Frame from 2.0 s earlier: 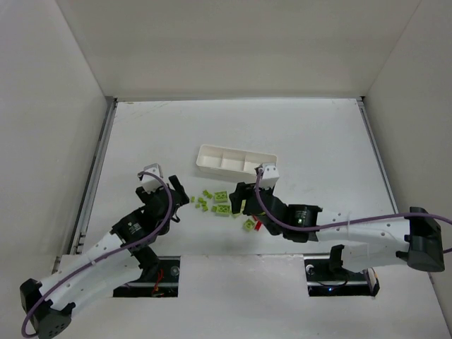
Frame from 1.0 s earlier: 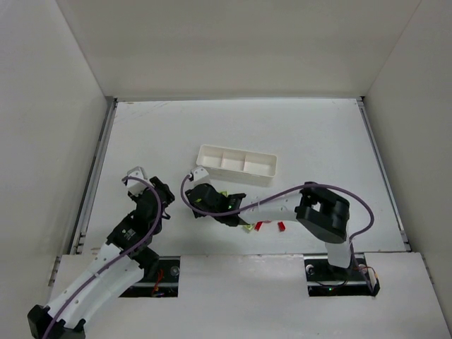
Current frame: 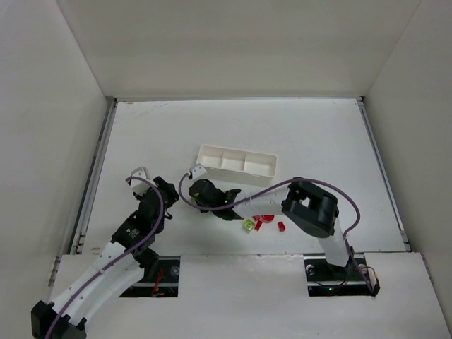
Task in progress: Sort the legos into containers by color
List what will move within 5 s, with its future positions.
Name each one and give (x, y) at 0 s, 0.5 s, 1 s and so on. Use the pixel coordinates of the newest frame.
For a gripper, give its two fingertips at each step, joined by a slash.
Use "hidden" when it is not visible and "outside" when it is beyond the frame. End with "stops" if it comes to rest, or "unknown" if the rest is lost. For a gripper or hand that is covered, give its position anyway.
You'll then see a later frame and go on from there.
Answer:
robot's left gripper: (160, 190)/(171, 184) (167, 194)/(178, 190) (180, 202)/(191, 200) (183, 203)/(193, 201) (183, 202)/(192, 201) (186, 196)/(193, 196) (202, 178)/(206, 178) (250, 160)/(254, 160) (253, 160)/(263, 161) (249, 158)/(261, 158) (250, 164)/(264, 166)
robot's right gripper: (199, 200)/(202, 198) (205, 192)/(207, 191) (253, 160)/(256, 160) (258, 163)/(270, 163) (258, 164)/(270, 164) (252, 165)/(263, 164) (259, 162)/(270, 162) (281, 155)/(291, 158) stops

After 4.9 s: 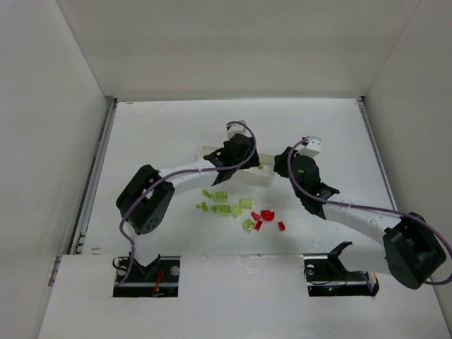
robot's left gripper: (244, 159)/(258, 158) (248, 162)/(261, 159) (249, 163)/(262, 159) (245, 168)/(258, 163) (244, 169)/(257, 165) (244, 168)/(256, 164) (215, 180)/(223, 179) (199, 192)/(209, 191) (205, 192)/(213, 192) (208, 191)/(213, 191) (204, 184)/(215, 184)
robot's right gripper: (276, 156)/(284, 158) (257, 167)/(273, 167) (256, 169)/(274, 168) (254, 169)/(272, 168) (255, 169)/(272, 169) (260, 167)/(277, 168) (266, 169)/(270, 169) (259, 175)/(267, 175) (257, 176)/(265, 175) stops

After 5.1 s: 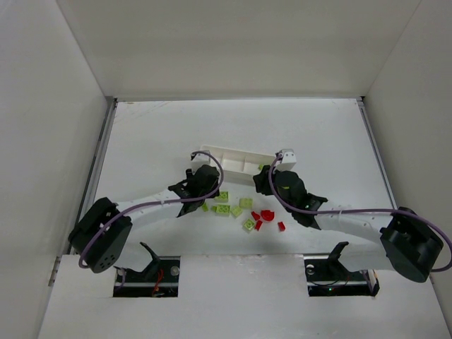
robot's left gripper: (202, 186)/(214, 185) (203, 192)/(214, 192) (206, 190)/(213, 191) (206, 181)/(210, 181) (244, 158)/(248, 158) (252, 160)/(264, 160) (216, 170)/(227, 169) (190, 198)/(201, 197) (198, 201)/(207, 201) (199, 204)/(203, 204) (200, 195)/(203, 194)
robot's right gripper: (254, 176)/(263, 175) (254, 176)/(262, 176) (253, 177)/(262, 176) (254, 176)/(263, 175) (265, 167)/(274, 168) (274, 166)/(282, 167) (252, 179)/(259, 178) (229, 196)/(236, 193) (224, 200)/(232, 196) (231, 181)/(243, 178) (243, 179)/(255, 176)

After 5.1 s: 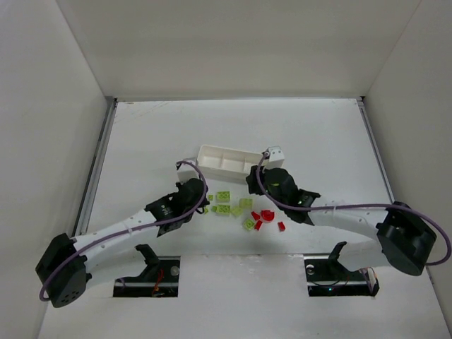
large lime green lego brick: (223, 196) (223, 196) (223, 196) (223, 196) (223, 196) (223, 196) (223, 196) hidden hidden (210, 159) (210, 158)
robot's left gripper: (202, 190)/(205, 190) (234, 164)/(237, 164) (256, 162)/(262, 163) (253, 155)/(263, 156) (211, 172)/(220, 172) (187, 181)/(196, 178) (186, 183)/(195, 181) (182, 183)/(190, 180) (179, 185)/(187, 181) (189, 190)/(199, 187) (216, 208)/(231, 210)
robot's right gripper: (247, 177)/(259, 174) (271, 165)/(283, 166) (275, 164)/(286, 166) (276, 167)/(283, 168) (231, 204)/(244, 198) (215, 195)/(235, 188) (219, 195)/(230, 192) (208, 173)/(221, 171) (204, 151)/(216, 149) (206, 154)/(222, 152) (239, 160)/(253, 159)

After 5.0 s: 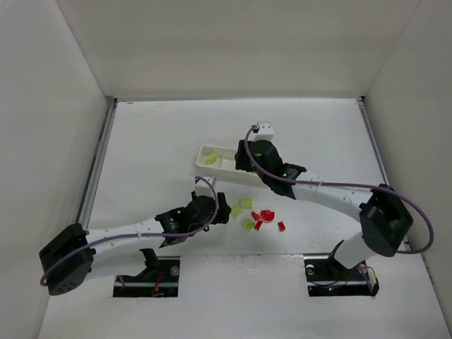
robot's left gripper: (215, 206)/(229, 208) (216, 208)/(230, 211) (215, 205)/(228, 208) (218, 204)/(227, 206) (208, 172)/(218, 172) (208, 153)/(217, 151) (205, 154)/(219, 151) (190, 147)/(204, 142) (175, 181)/(185, 177) (183, 205)/(193, 202) (193, 212)/(204, 210)
robot's right gripper: (236, 156)/(249, 155) (244, 169)/(259, 168) (242, 168)/(259, 166) (242, 173)/(259, 170) (249, 168)/(261, 167) (241, 176)/(253, 173) (218, 198)/(227, 192) (213, 206)/(222, 200) (212, 208)/(219, 202) (212, 205)/(215, 203) (218, 201)/(221, 199)

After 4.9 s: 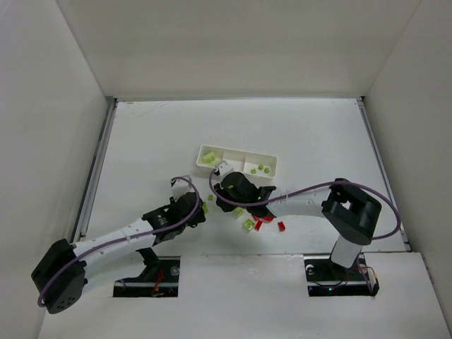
small lime green lego: (205, 210) hidden hidden hidden hidden hidden hidden hidden hidden hidden (266, 168)
robot's left gripper: (191, 212)/(202, 211) (199, 210)/(210, 208) (201, 209)/(212, 208) (202, 210)/(211, 209) (203, 208)/(208, 208) (215, 195)/(221, 195) (240, 170)/(246, 170) (251, 160)/(256, 160) (258, 159)/(263, 159) (249, 160)/(261, 160) (220, 186)/(232, 187)
robot's right gripper: (218, 202)/(220, 201) (235, 179)/(237, 177) (256, 163)/(260, 162) (259, 162)/(270, 162) (254, 167)/(265, 167) (262, 165)/(273, 165) (293, 158)/(304, 163) (292, 160)/(301, 164) (290, 162)/(298, 165) (284, 164)/(288, 165) (262, 201)/(273, 201)

